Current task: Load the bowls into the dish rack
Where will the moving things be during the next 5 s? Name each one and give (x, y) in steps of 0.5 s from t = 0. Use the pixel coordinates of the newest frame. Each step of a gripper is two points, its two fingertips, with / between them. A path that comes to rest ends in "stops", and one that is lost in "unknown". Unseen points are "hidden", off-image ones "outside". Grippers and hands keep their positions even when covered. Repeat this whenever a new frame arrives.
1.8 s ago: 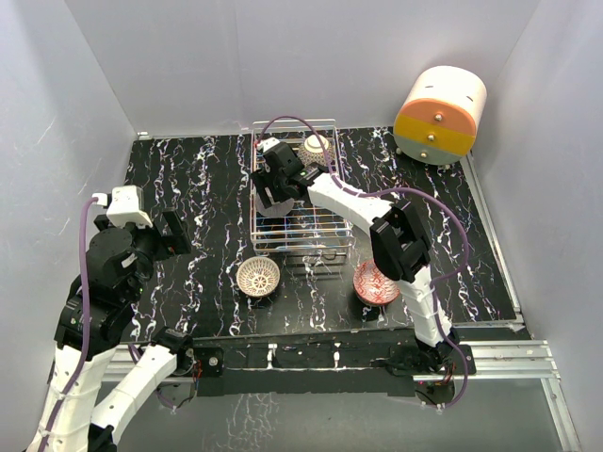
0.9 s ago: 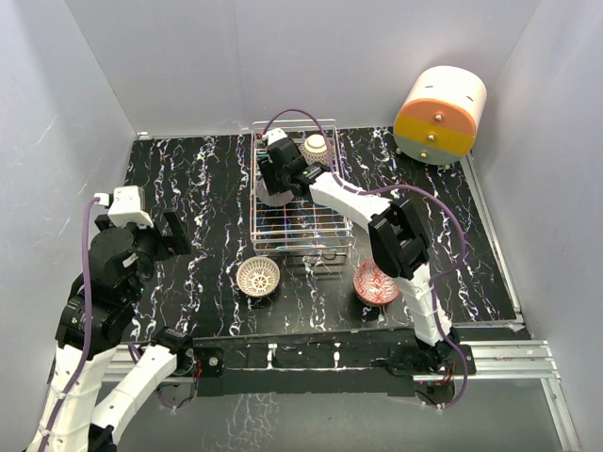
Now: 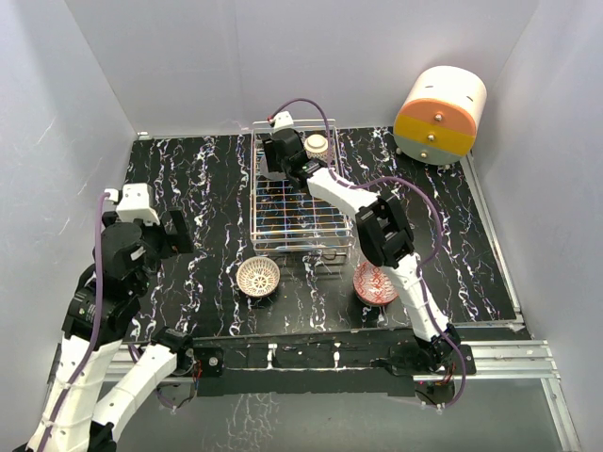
robot's left gripper: (145, 224)/(187, 221) (146, 223)/(188, 221) (148, 222)/(190, 220) (151, 221)/(192, 219) (158, 218)/(199, 216) (163, 214)/(203, 213) (161, 214)/(201, 213) (162, 219)/(202, 217) (161, 219)/(200, 217) stops
robot's right gripper: (272, 158)/(286, 154) (275, 150)/(290, 147) (268, 147)/(290, 142) (272, 140)/(304, 132) (326, 192)/(362, 188) (342, 279)/(371, 276) (348, 287)/(367, 286) (355, 290)/(366, 289) (356, 290)/(364, 289) (360, 283)/(364, 283) (360, 274)/(363, 274)

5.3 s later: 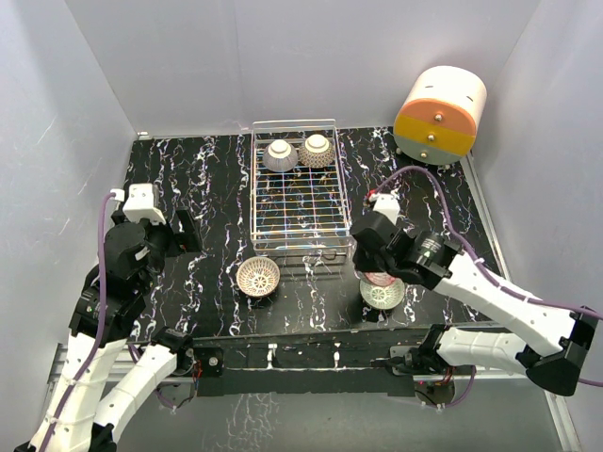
speckled bowl with red interior: (378, 266) (322, 212) (284, 172) (269, 173) (269, 184) (273, 186) (276, 187) (279, 190) (282, 195) (282, 201) (283, 201)
robot's left gripper: (158, 222)/(198, 220) (157, 222)/(197, 220) (147, 221)/(189, 220) (142, 226)/(185, 224) (139, 227)/(182, 223) (138, 228)/(181, 224) (138, 228)/(181, 224) (139, 227)/(182, 224) (143, 225)/(186, 222) stops
robot's right gripper: (355, 258)/(358, 258) (303, 209)/(306, 209) (281, 146)/(282, 147) (271, 167)/(271, 168) (274, 170)/(274, 172) (277, 172)/(277, 174) (285, 171)/(285, 173) (294, 174)/(294, 177) (297, 182)/(301, 188) (301, 185)/(312, 196) (283, 165)/(301, 172)

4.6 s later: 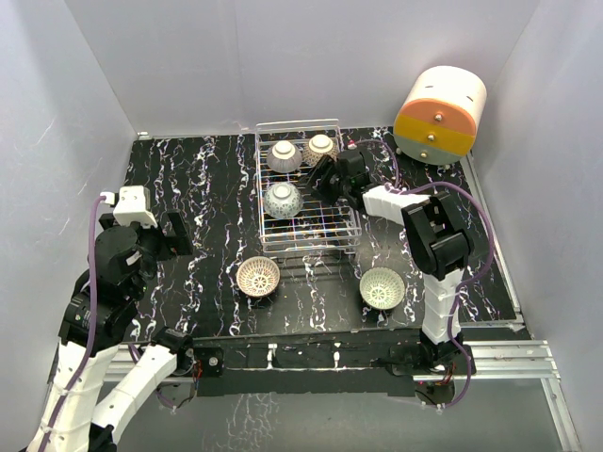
speckled bowl with red interior: (283, 201) (283, 201) (283, 201) (283, 201) (282, 199) (283, 200) (287, 213) (288, 224) (287, 227) stops
robot's right gripper: (299, 182)/(313, 193) (269, 155)/(294, 160) (266, 191)/(297, 183) (270, 192)/(300, 181) (271, 196)/(295, 187) (274, 191)/(289, 185) (278, 201)/(293, 194) (280, 220)/(295, 213) (277, 223)/(292, 216) (268, 224)/(298, 211) (285, 197)/(320, 187)

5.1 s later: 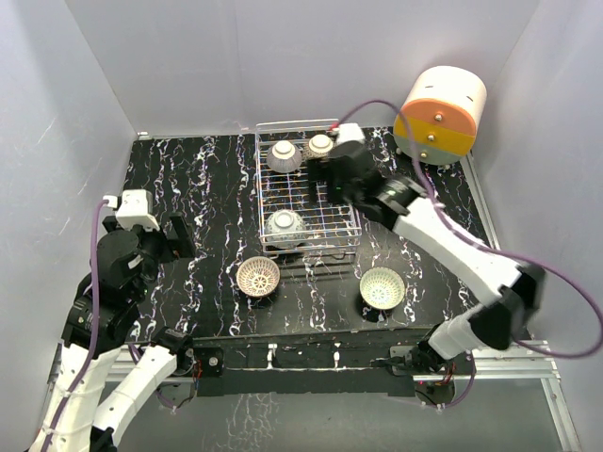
pale green patterned bowl: (382, 289) (382, 289) (382, 289) (383, 289) (393, 292) (399, 286) (357, 250) (313, 212) (272, 177) stops
robot's left gripper: (149, 226)/(190, 224) (166, 220)/(205, 221) (165, 221)/(205, 221) (164, 223)/(203, 223) (163, 224)/(202, 224) (163, 224)/(202, 224) (161, 225)/(201, 225) (153, 228)/(193, 228) (145, 233)/(187, 231) stops
robot's right gripper: (309, 191)/(346, 186) (345, 266)/(379, 266) (343, 290)/(374, 292) (358, 293)/(377, 295) (368, 290)/(374, 291) (374, 278)/(377, 279) (343, 209)/(347, 209) (297, 149)/(299, 150) (270, 166)/(271, 167) (270, 167)/(271, 168) (277, 165)/(278, 167)

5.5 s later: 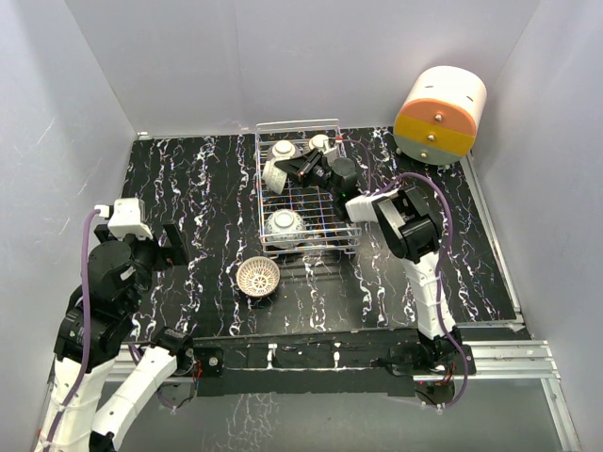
pale green patterned bowl: (275, 176) (277, 175) (279, 179) (284, 186) (285, 188) (285, 188) (285, 188) (287, 188) (297, 187) (315, 190) (318, 191)
robot's right gripper: (275, 164)/(276, 166) (277, 168)/(278, 174) (288, 177)/(292, 186) (291, 175)/(306, 195) (289, 168)/(312, 182) (258, 145)/(290, 143) (270, 181)/(299, 170) (274, 186)/(302, 175) (277, 182)/(306, 172) (301, 184)/(331, 178) (310, 196)/(342, 189)

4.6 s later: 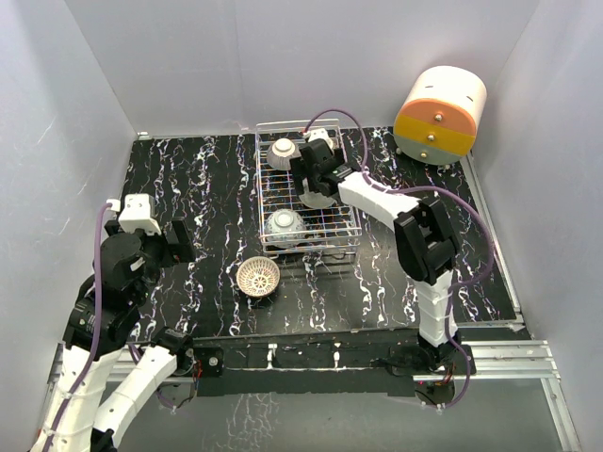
pale green patterned bowl: (318, 191) (318, 191) (318, 191) (318, 191) (321, 200) (324, 210) (327, 220) (328, 224) stops
robot's left gripper: (149, 232)/(191, 230) (152, 232)/(193, 231) (153, 232)/(193, 230) (153, 232)/(193, 230) (152, 232)/(193, 230) (153, 232)/(193, 230) (154, 233)/(194, 231) (154, 233)/(195, 231) (157, 232)/(197, 231) (158, 231)/(198, 229) (124, 230)/(167, 221)
robot's right gripper: (302, 186)/(333, 179) (310, 197)/(341, 190) (292, 172)/(323, 165) (298, 178)/(328, 171) (305, 185)/(334, 178) (310, 198)/(340, 192) (310, 207)/(340, 201) (310, 212)/(341, 206) (314, 206)/(346, 199) (272, 212)/(306, 193) (240, 302)/(262, 272)

